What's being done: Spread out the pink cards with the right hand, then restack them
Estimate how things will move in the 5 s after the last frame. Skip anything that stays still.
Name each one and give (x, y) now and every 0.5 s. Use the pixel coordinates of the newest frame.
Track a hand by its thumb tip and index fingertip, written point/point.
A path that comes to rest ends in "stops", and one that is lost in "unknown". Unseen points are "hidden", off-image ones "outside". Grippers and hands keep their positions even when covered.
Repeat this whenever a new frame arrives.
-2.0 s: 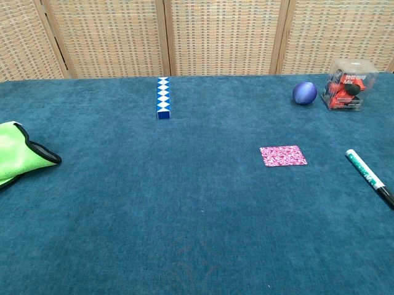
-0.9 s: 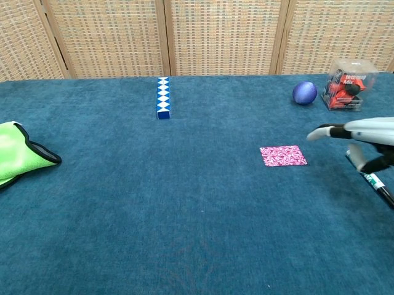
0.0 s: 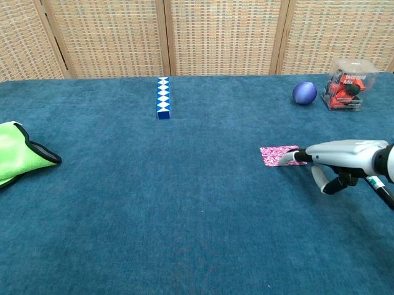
pink patterned card: (283, 155) (283, 175) (283, 175) (280, 195) (280, 200) stops
pink patterned card: hidden (283, 157) (283, 157) (283, 157) (283, 157) (280, 158) (268, 160) (249, 166) (236, 171) stops
five-fingered robot hand: (315, 168)/(280, 163) (321, 191)/(278, 187) (315, 176)/(275, 170) (317, 203)/(273, 201) (309, 170)/(269, 166) (297, 169)/(263, 164) (283, 176)/(250, 172) (262, 183)/(230, 180) (248, 186)/(217, 174) (253, 170)/(227, 132) (288, 155)/(273, 132)

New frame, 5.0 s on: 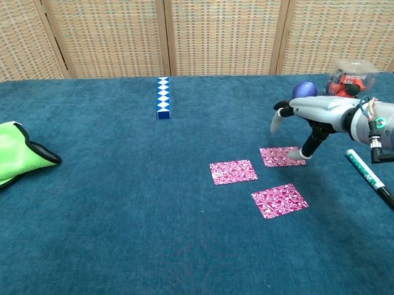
pink patterned card: (283, 157) (283, 157) (283, 157) (283, 156) (283, 155) (278, 152) (283, 185) (282, 196) (282, 200) stops
five-fingered robot hand: (288, 155)/(273, 132) (291, 162)/(275, 140) (286, 168)/(271, 146) (286, 168)/(272, 147) (284, 165)/(273, 146) (281, 162)/(268, 141) (290, 196)/(268, 172) (291, 209)/(266, 184) (291, 213)/(266, 188) (291, 210)/(265, 184) (274, 185)/(252, 160)

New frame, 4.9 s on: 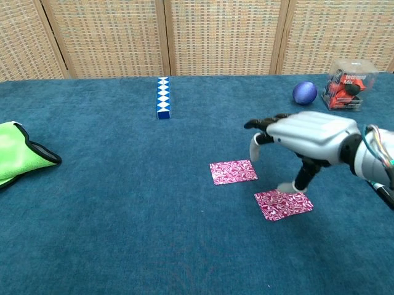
pink patterned card: (233, 172) (233, 172) (233, 172) (233, 172) (233, 172) (233, 172) (232, 171) (230, 170) (231, 169) (237, 171) (273, 184)
five-fingered robot hand: (278, 187)/(254, 160) (257, 177)/(244, 156) (247, 181)/(232, 156) (247, 184)/(230, 158) (245, 185)/(228, 160) (243, 184)/(228, 160) (241, 182)/(228, 160) (238, 179)/(227, 159) (239, 178)/(228, 158) (247, 181)/(233, 160) (285, 194)/(266, 170)

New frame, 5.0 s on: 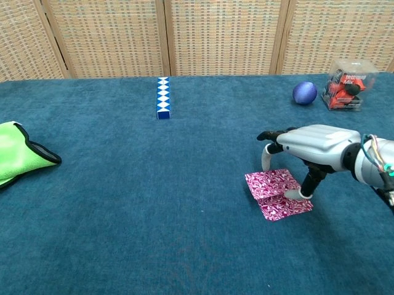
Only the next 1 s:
pink patterned card: (273, 184) (279, 192) (282, 200)
five-fingered robot hand: (285, 194)/(266, 170) (292, 202)/(270, 179) (297, 207)/(275, 185)

